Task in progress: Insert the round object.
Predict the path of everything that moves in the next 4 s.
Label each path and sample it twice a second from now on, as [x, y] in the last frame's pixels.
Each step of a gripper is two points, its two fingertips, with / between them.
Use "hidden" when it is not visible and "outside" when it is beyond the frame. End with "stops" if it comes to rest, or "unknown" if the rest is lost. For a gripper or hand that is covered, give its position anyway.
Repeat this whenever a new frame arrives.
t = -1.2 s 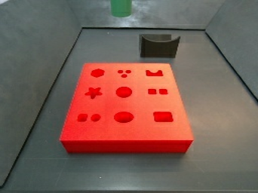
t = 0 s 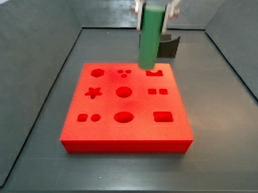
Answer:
green cylinder: [151, 37] [144, 49] [136, 58] [133, 65] [128, 71] [122, 76] [121, 84] [120, 88] [118, 89]
red block with shaped holes: [127, 108] [127, 108] [127, 108] [127, 108] [126, 108] [124, 107] [123, 108] [121, 110] [120, 110]
gripper: [162, 32]/[140, 29] [150, 49]/[130, 45] [147, 55]/[126, 51] [142, 65]/[124, 61] [139, 68]/[121, 64] [131, 73]/[113, 68] [131, 84]/[114, 80] [131, 85]/[114, 81] [127, 87]/[110, 83]

